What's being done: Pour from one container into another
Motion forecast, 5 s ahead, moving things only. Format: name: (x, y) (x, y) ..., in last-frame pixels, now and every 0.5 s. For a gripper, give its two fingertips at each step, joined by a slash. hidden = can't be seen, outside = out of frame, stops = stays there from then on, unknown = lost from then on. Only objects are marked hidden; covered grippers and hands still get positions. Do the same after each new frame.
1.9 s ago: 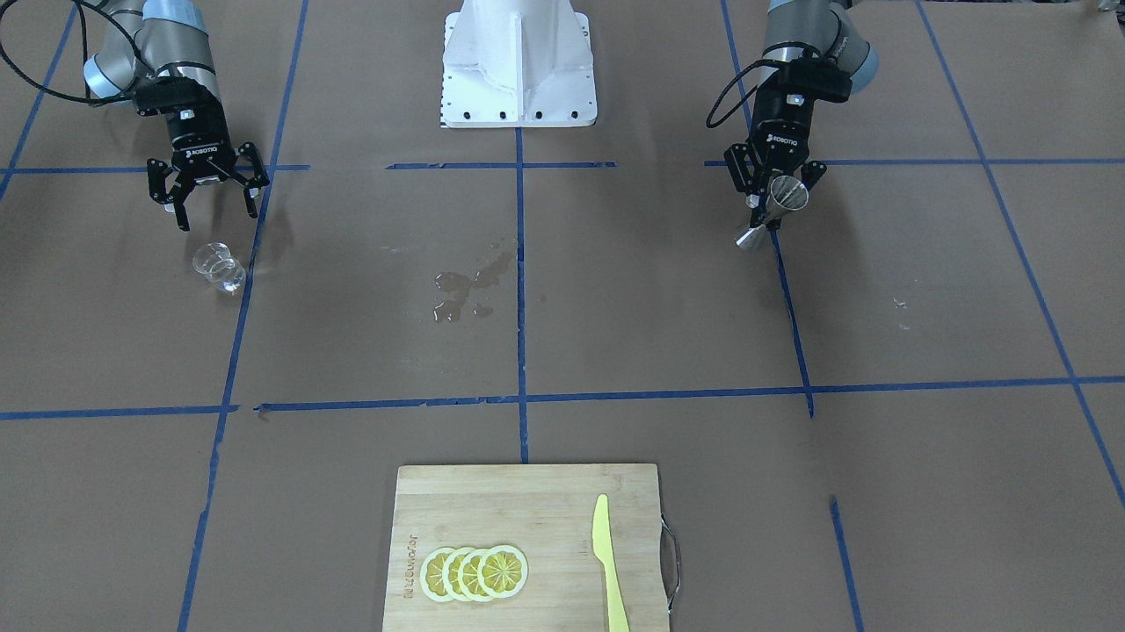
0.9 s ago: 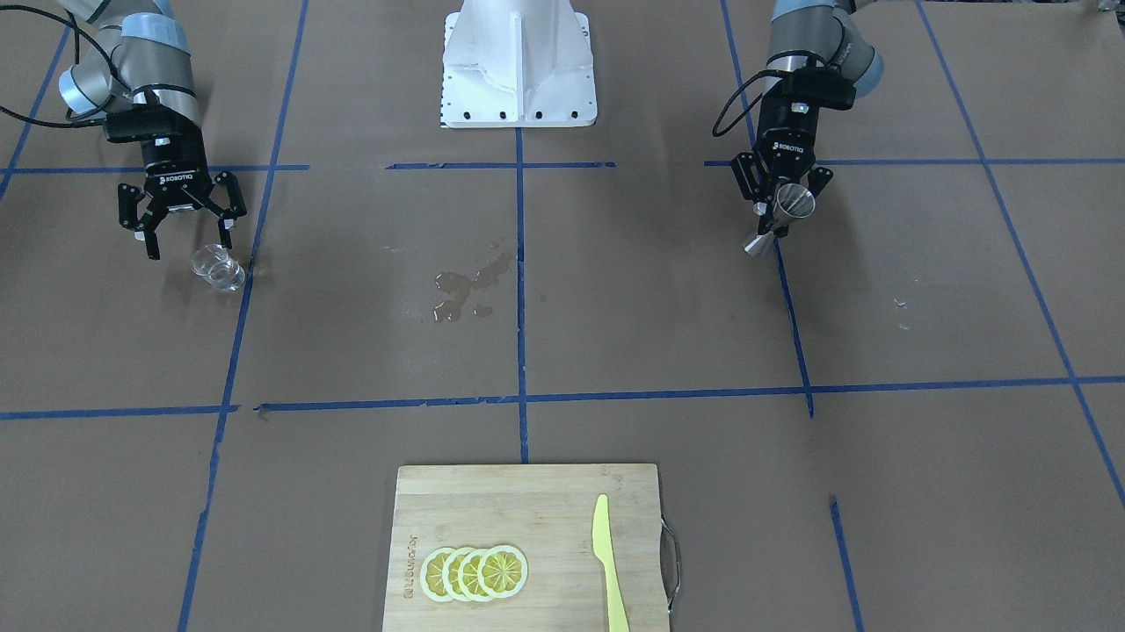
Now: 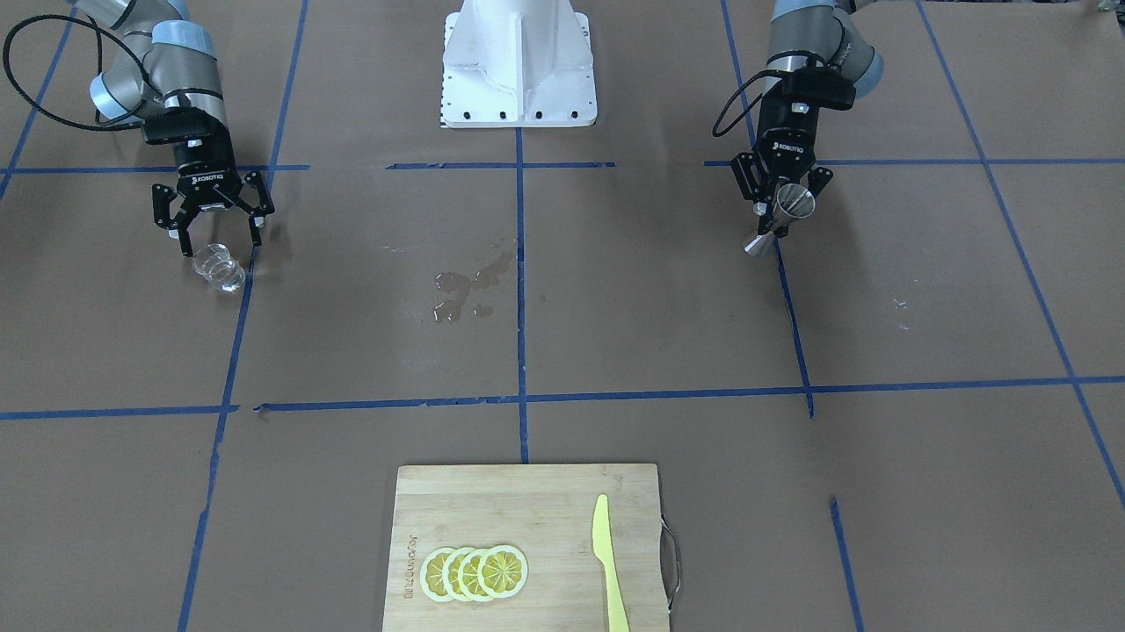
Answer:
clear glass measuring cup: (220, 267) (220, 267) (220, 267) (220, 267) (220, 267) (228, 269) (241, 272) (300, 258) (372, 239) (436, 221) (441, 204)
steel double-cone jigger: (780, 219) (780, 219) (779, 218) (779, 217) (779, 216) (778, 216) (777, 216) (758, 217) (713, 218) (667, 221) (617, 235)
robot's left gripper: (780, 238)/(766, 236) (780, 238)/(766, 235) (780, 238)/(766, 235) (779, 237)/(765, 234) (779, 236)/(765, 233) (778, 235)/(764, 233) (778, 235)/(764, 233) (773, 235)/(759, 232) (729, 238)/(715, 234) (667, 240)/(654, 235) (616, 265)/(601, 260)
robot's right gripper: (256, 249)/(191, 258) (254, 258)/(189, 267) (258, 265)/(194, 274) (253, 271)/(192, 278) (244, 277)/(202, 283) (243, 281)/(207, 286) (261, 286)/(224, 291) (328, 272)/(291, 282) (418, 250)/(382, 262) (462, 230)/(427, 244) (468, 216)/(432, 230)

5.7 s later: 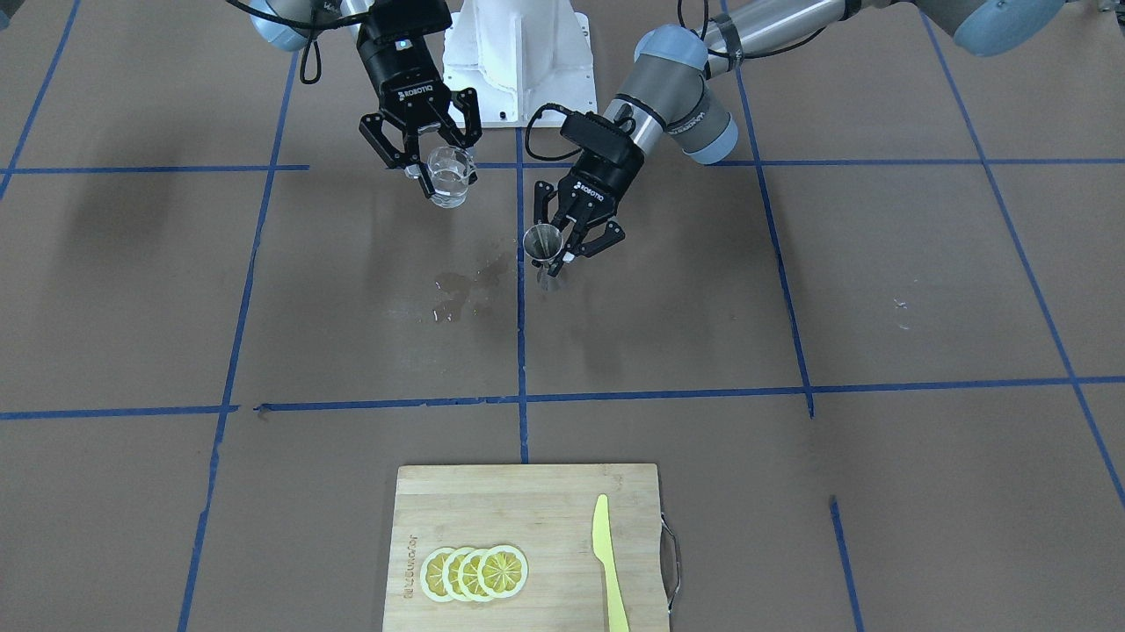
steel double-cone jigger: (543, 255) (530, 249) (517, 244) (513, 242) (509, 239) (505, 237) (499, 239) (493, 240) (485, 237) stops
robot's left gripper: (549, 277)/(536, 269) (523, 271)/(511, 262) (518, 267)/(507, 258) (514, 264)/(503, 255) (507, 261)/(496, 252) (506, 261)/(495, 252) (502, 260)/(491, 251) (492, 262)/(481, 253) (485, 259)/(474, 250) stops
robot's right gripper: (472, 184)/(434, 196) (480, 186)/(443, 198) (475, 198)/(437, 209) (476, 207)/(439, 217) (474, 213)/(438, 223) (465, 203)/(429, 211) (457, 198)/(422, 206) stops

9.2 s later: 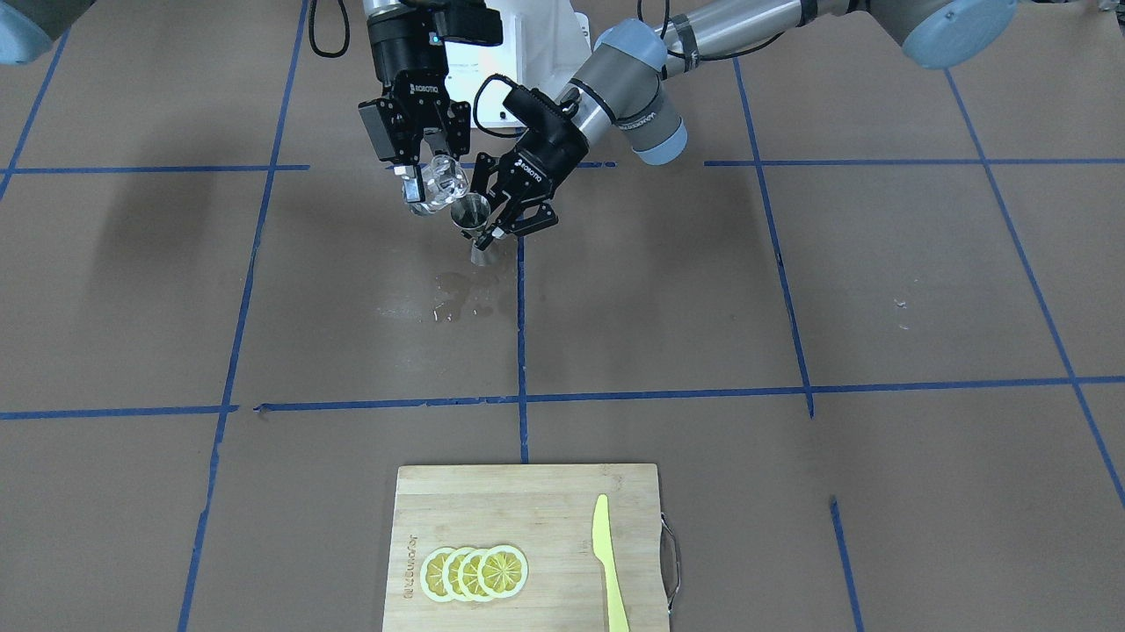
clear glass measuring cup: (436, 184) (422, 184) (408, 183) (375, 192) (333, 206) (296, 218) (292, 220) (291, 225) stops
steel double-cone jigger: (475, 226) (488, 227) (501, 228) (594, 239) (720, 254) (839, 268) (909, 277) (936, 282) stops
robot's left gripper: (475, 249)/(464, 240) (474, 245)/(463, 236) (487, 247)/(475, 237) (572, 263)/(559, 255) (717, 277)/(702, 272) (838, 287)/(824, 284) (911, 295)/(898, 294) (946, 297)/(933, 297) stops
robot's right gripper: (448, 198)/(417, 203) (453, 194)/(416, 200) (435, 194)/(394, 201) (391, 208)/(345, 214) (347, 228)/(301, 231) (318, 233)/(272, 237) (313, 236)/(267, 239) (313, 242)/(267, 245) stops

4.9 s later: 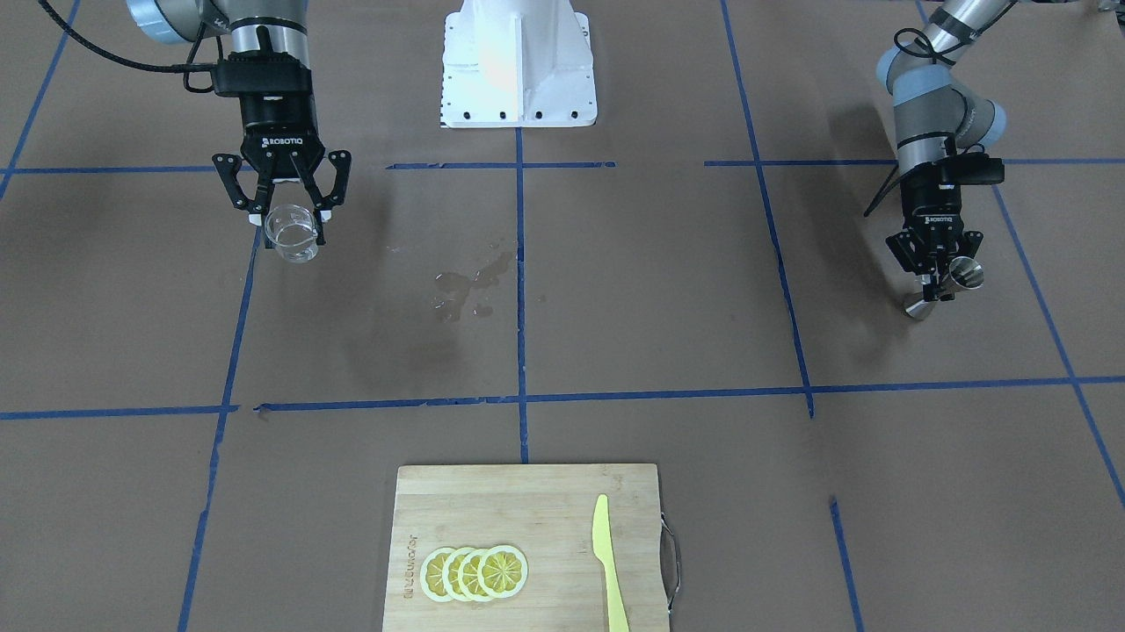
clear glass measuring cup: (294, 232) (294, 232) (294, 232) (294, 231) (294, 231) (294, 230) (289, 234) (284, 241) (281, 259) (272, 280) (262, 280)
robot's left gripper: (947, 302)/(934, 302) (947, 302)/(934, 302) (953, 300)/(925, 301) (967, 294)/(926, 295) (977, 280)/(923, 281) (974, 261)/(921, 258) (1052, 227)/(998, 223) (1064, 221)/(1014, 217) (1081, 279)/(1020, 274) outside/(1085, 330) outside/(1117, 344)
robot's right gripper: (314, 248)/(269, 251) (314, 247)/(269, 250) (315, 247)/(270, 250) (315, 247)/(270, 250) (316, 246)/(270, 250) (316, 246)/(270, 249) (315, 246)/(269, 249) (306, 258)/(261, 260) (302, 276)/(259, 278) (292, 297)/(250, 299) (286, 300)/(249, 303)

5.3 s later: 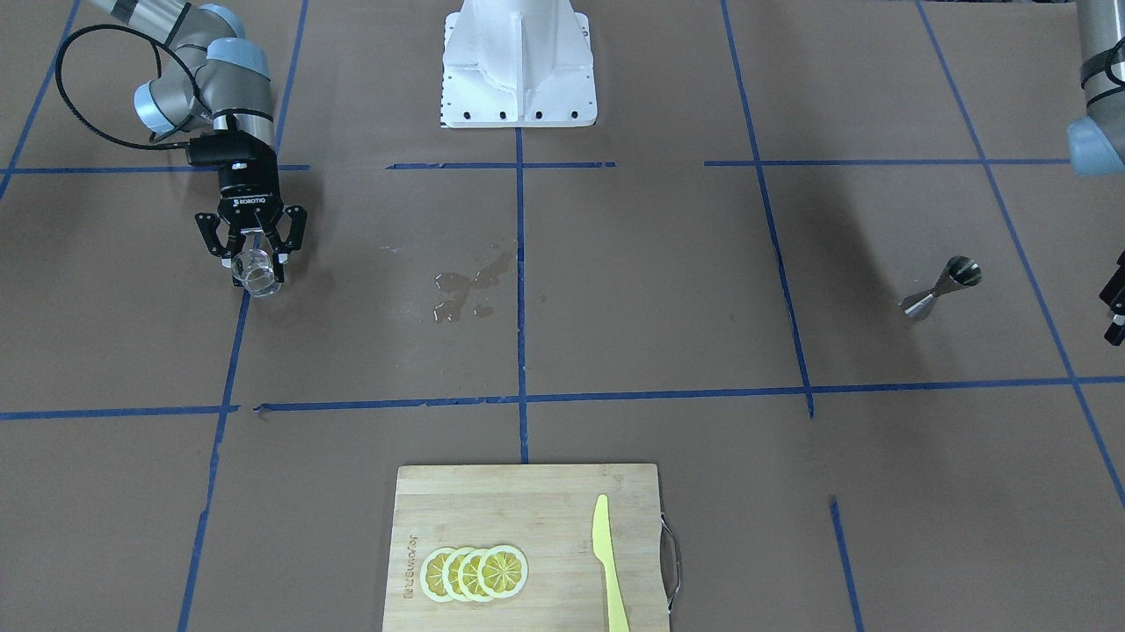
robot's left gripper: outside/(1117, 343) outside/(1118, 341) outside/(1119, 335) outside/(1119, 333) outside/(1119, 333) outside/(1119, 332) outside/(1117, 319) outside/(1116, 314) outside/(1106, 321) outside/(1077, 316) outside/(1123, 290)
robot's right gripper: (277, 286)/(241, 289) (269, 275)/(234, 279) (279, 268)/(241, 273) (293, 258)/(231, 265) (291, 238)/(229, 248) (244, 207)/(181, 221) (140, 205)/(73, 220) (65, 277)/outside outside outside outside

